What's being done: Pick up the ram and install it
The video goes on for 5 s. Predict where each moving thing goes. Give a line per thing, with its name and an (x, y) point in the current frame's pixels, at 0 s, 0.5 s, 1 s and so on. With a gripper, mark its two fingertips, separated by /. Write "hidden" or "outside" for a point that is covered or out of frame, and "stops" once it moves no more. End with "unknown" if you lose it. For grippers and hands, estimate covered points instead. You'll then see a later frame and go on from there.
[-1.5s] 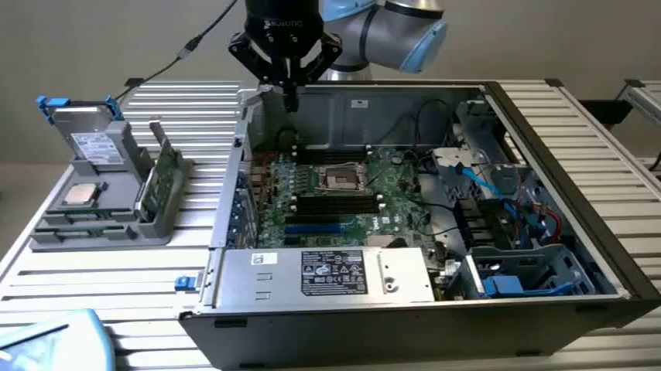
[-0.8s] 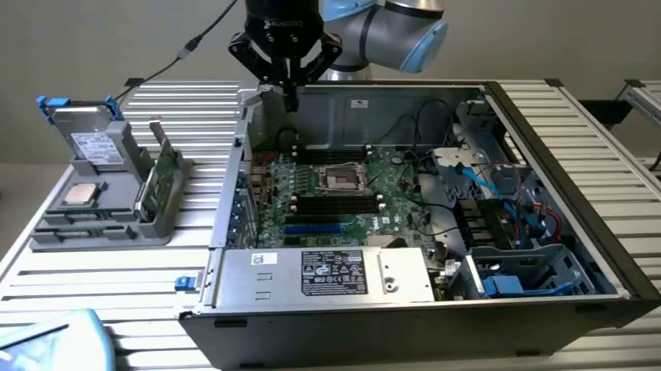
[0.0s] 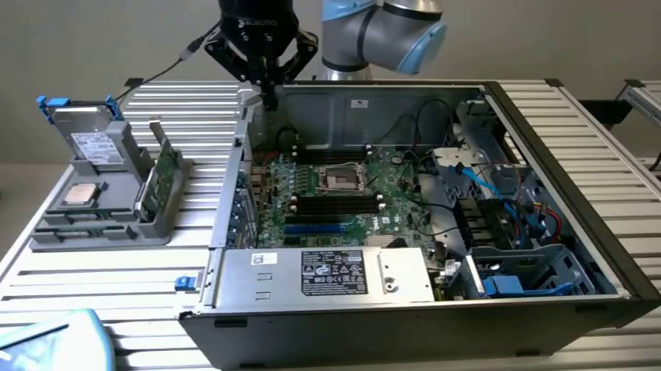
gripper: (271, 105)/(270, 105) (254, 105)/(253, 105) (237, 106)/(236, 106) (218, 107)/(218, 107) (199, 108)/(198, 108) (179, 110)/(178, 110) (161, 112)/(161, 112) (145, 113)/(144, 113) (132, 114)/(132, 114) (122, 115)/(122, 115) (112, 116)/(111, 116)

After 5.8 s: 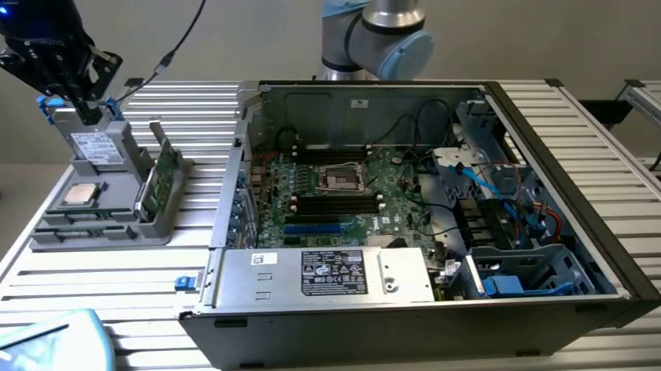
gripper: (93, 119)/(92, 119) (82, 122)/(82, 122) (76, 126)/(75, 126) (67, 130)/(67, 130) (59, 138)/(59, 138) (53, 144)/(53, 144) (53, 145)/(52, 145) (53, 145)/(52, 145) (53, 145)/(52, 145) (50, 146)/(50, 146) (47, 148)/(47, 148)

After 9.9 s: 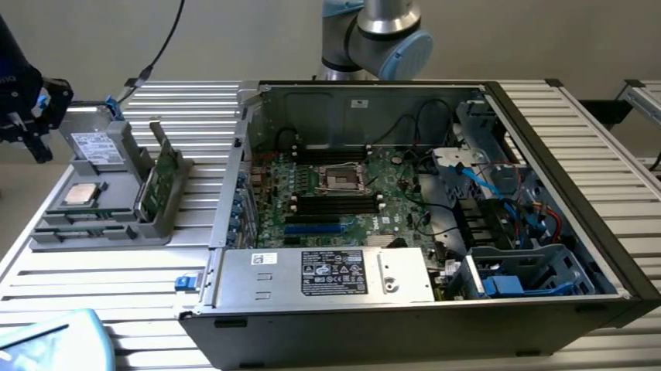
gripper: (45, 156)/(45, 156) (46, 157)/(45, 158) (46, 158)/(46, 159) (47, 160)/(46, 160) (47, 161)/(47, 161) (48, 162)/(48, 162) (49, 163)/(49, 164) (50, 165)/(49, 165) stops

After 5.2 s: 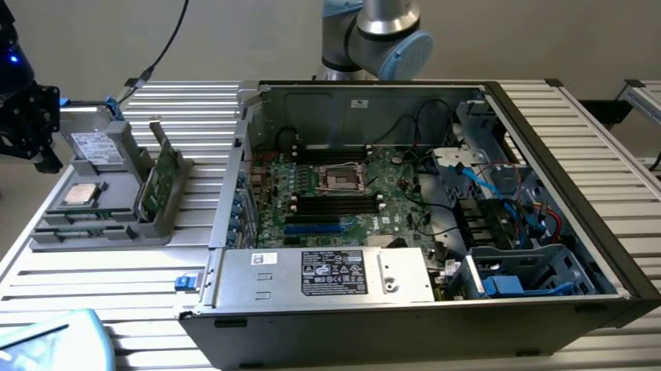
gripper: (52, 168)/(52, 169) (55, 165)/(49, 172) (58, 167)/(49, 178) (59, 171)/(51, 182) (61, 176)/(54, 187) (64, 181)/(57, 192) (66, 185)/(60, 196) (69, 190)/(63, 201) (71, 194)/(67, 205) (74, 199)/(70, 210) (76, 203)/(73, 214)

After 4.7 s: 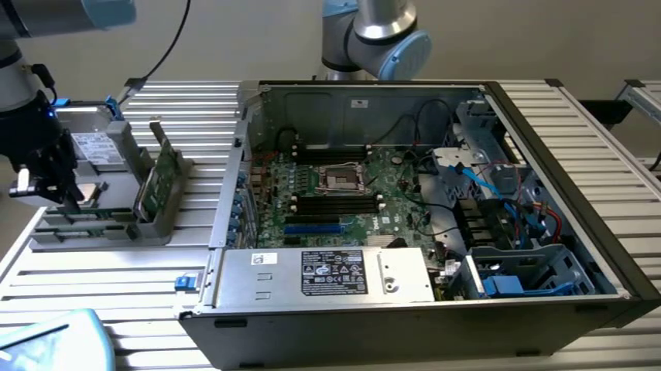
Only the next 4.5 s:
gripper: (75, 201)/(71, 211) (77, 205)/(74, 216) (79, 209)/(76, 220) (82, 213)/(79, 224) (85, 217)/(82, 228) (87, 220)/(84, 231) (90, 223)/(87, 234) stops

